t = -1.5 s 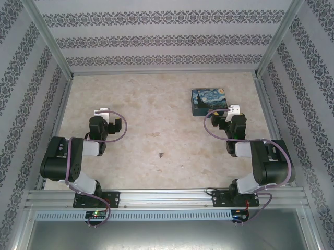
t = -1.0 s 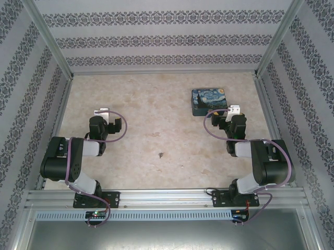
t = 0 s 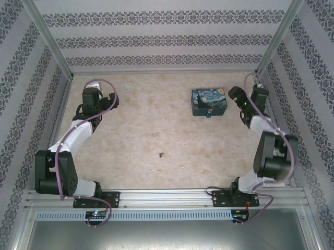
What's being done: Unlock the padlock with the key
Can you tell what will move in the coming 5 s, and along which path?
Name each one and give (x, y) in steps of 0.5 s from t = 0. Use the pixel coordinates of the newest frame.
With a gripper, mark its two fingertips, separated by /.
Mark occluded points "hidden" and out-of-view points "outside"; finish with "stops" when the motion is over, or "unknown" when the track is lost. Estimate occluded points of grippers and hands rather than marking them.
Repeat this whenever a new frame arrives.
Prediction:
Starry Night tin box: (209, 102) (193, 108) (177, 113) (162, 119) stops
small blue padlock: (209, 115) (193, 120) (178, 126) (162, 132) (162, 132) (163, 132) (165, 133) hidden hidden hidden hidden
robot's left gripper: (96, 100)/(114, 96) (114, 106)/(130, 101) (129, 106)/(145, 102) (133, 114)/(149, 110) (140, 119)/(154, 113) (146, 120)/(160, 115) (138, 115)/(153, 109) (129, 121)/(144, 115) stops
robot's right gripper: (233, 91)/(243, 100) (224, 86)/(230, 96) (202, 96)/(207, 101) (171, 111)/(180, 116) (176, 116)/(186, 122) (172, 121)/(181, 125) (161, 147)/(169, 148) (161, 152)/(167, 153) (161, 152)/(166, 153) (162, 152)/(163, 152) (161, 148)/(162, 148)

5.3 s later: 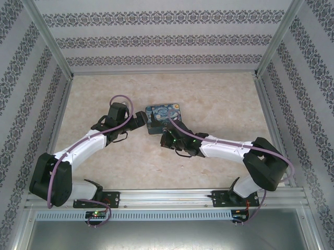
small keys on a ring: hidden (164, 131) (164, 123) (163, 118) (163, 117) (164, 118) (165, 119) (165, 119) (166, 120) (165, 117) (162, 116)
robot's left gripper: (130, 124)/(145, 118) (141, 129)/(152, 117) (154, 125)/(156, 111) (164, 121)/(163, 109) (166, 118)/(165, 110) (165, 118)/(164, 110) (164, 118)/(163, 113) (163, 118)/(163, 114) (163, 119)/(163, 113) (164, 120)/(163, 113) (166, 118)/(164, 111)
robot's right gripper: (163, 141)/(163, 141) (167, 134)/(167, 134) (167, 115)/(167, 115) (165, 110)/(165, 110) (165, 110)/(165, 111) (168, 112)/(168, 112) (168, 112)/(168, 112) (170, 112)/(170, 112) (170, 112)/(170, 112) (169, 110)/(169, 110) (164, 109)/(164, 109)

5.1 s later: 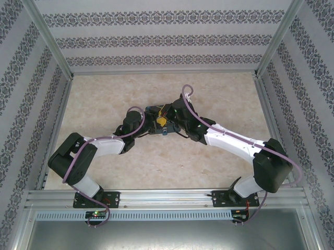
small keys on a ring: (161, 116) (163, 118) (165, 119) (165, 118) (164, 111) (163, 105) (161, 99) (158, 97) stops
robot's left gripper: (166, 117)/(164, 110) (166, 116)/(164, 110) (165, 115)/(164, 111) (164, 114)/(164, 114) (159, 110)/(159, 110) (161, 93)/(161, 93) (159, 93)/(159, 93) (154, 88)/(154, 88) stops
robot's right gripper: (164, 109)/(164, 109) (166, 111)/(166, 112) (169, 113)/(169, 113) (169, 112)/(170, 112) (181, 113)/(189, 120) (177, 109)/(189, 117) (171, 99)/(176, 104) (166, 93)/(166, 96) (161, 90)/(160, 94) stops

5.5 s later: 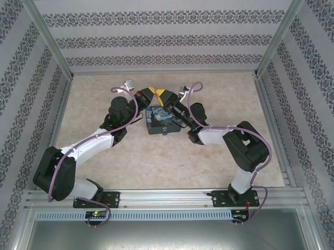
small keys on a ring: (156, 95) (155, 96) (154, 96) (153, 96) (155, 97) (162, 99) (168, 106) (171, 111) stops
robot's left gripper: (153, 89)/(153, 89) (153, 89)/(153, 89) (153, 89)/(153, 89) (152, 90)/(152, 90) (151, 91)/(152, 90) (140, 98)/(149, 90) (144, 120)/(158, 117) (149, 137)/(163, 138) (154, 136)/(167, 139) (157, 135)/(169, 138) (162, 131)/(174, 134)
robot's right gripper: (158, 91)/(158, 94) (156, 92)/(156, 94) (155, 94)/(155, 96) (155, 94)/(155, 94) (155, 94)/(155, 95) (166, 96)/(166, 97) (172, 104)/(172, 104) (173, 106)/(173, 106) (170, 109)/(170, 109) (171, 106)/(171, 106) (173, 108)/(173, 108)

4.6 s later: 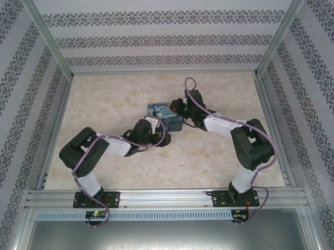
small blue padlock: (166, 131) (167, 128) (168, 127) hidden hidden hidden hidden hidden hidden (170, 124) (169, 124)
robot's left gripper: (158, 134)/(170, 137) (162, 130)/(174, 134) (166, 128)/(178, 131) (170, 128)/(180, 129) (170, 128)/(179, 127) (170, 129)/(177, 126) (171, 129)/(179, 127) (171, 128)/(176, 126) (170, 128)/(174, 126) stops
robot's right gripper: (171, 105)/(171, 105) (173, 109)/(173, 109) (173, 109)/(173, 109) (173, 109)/(174, 109) (174, 109)/(174, 109) (174, 109)/(174, 109) (174, 109)/(174, 109) (174, 109)/(174, 109) (174, 108)/(174, 109) (174, 108)/(175, 109) (178, 108)/(178, 108)

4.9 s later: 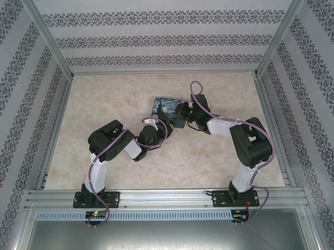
small keys on a ring: (175, 113) (180, 115) (180, 126) (181, 136) (180, 136) (178, 133) (176, 130) stops
robot's right gripper: (176, 108)/(176, 108) (181, 113)/(181, 113) (185, 133)/(185, 133) (181, 138)/(182, 138) (180, 135)/(180, 135) (179, 132)/(179, 132) (178, 130)/(178, 130) stops

